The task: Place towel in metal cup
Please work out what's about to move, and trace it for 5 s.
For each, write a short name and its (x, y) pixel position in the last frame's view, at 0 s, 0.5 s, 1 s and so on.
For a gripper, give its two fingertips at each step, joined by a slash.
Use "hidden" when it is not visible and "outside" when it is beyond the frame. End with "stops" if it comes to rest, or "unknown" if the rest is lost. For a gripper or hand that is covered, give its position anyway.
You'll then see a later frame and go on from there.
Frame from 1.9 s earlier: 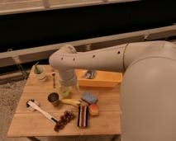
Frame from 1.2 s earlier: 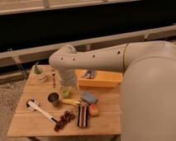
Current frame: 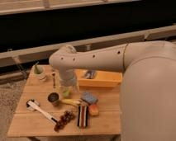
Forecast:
grey-blue towel: (90, 74) (90, 74) (90, 74) (90, 74) (90, 74) (90, 74) (90, 74) (90, 74) (89, 75) (87, 73) (80, 74)
robot's right gripper: (61, 92)/(78, 90) (61, 92)/(78, 90) (61, 92)/(78, 90) (66, 82)/(82, 80) (75, 71)/(90, 70) (78, 72)/(92, 72) (80, 71)/(92, 72) (82, 71)/(94, 71) (87, 73)/(90, 73) (86, 72)/(87, 72) (80, 69)/(81, 69)

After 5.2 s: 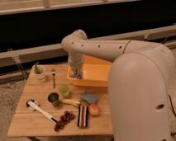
grey-blue towel: (77, 74) (68, 81) (63, 85) (61, 88) (59, 90) (56, 92) (55, 94) (53, 96) (53, 99) stops
robot's right gripper: (76, 72)/(77, 72) (67, 77)/(68, 77) (60, 81)/(61, 81) (59, 84)/(60, 83) (56, 85)/(57, 85) (54, 86)/(55, 85) (53, 87)/(54, 87) (51, 90)/(52, 90) (49, 94)/(50, 93) (45, 97)/(54, 93) (40, 100)/(59, 91)

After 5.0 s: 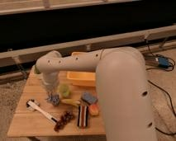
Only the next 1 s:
robot's right gripper: (40, 100)/(59, 91) (43, 100)/(61, 92) (44, 92)/(63, 83)

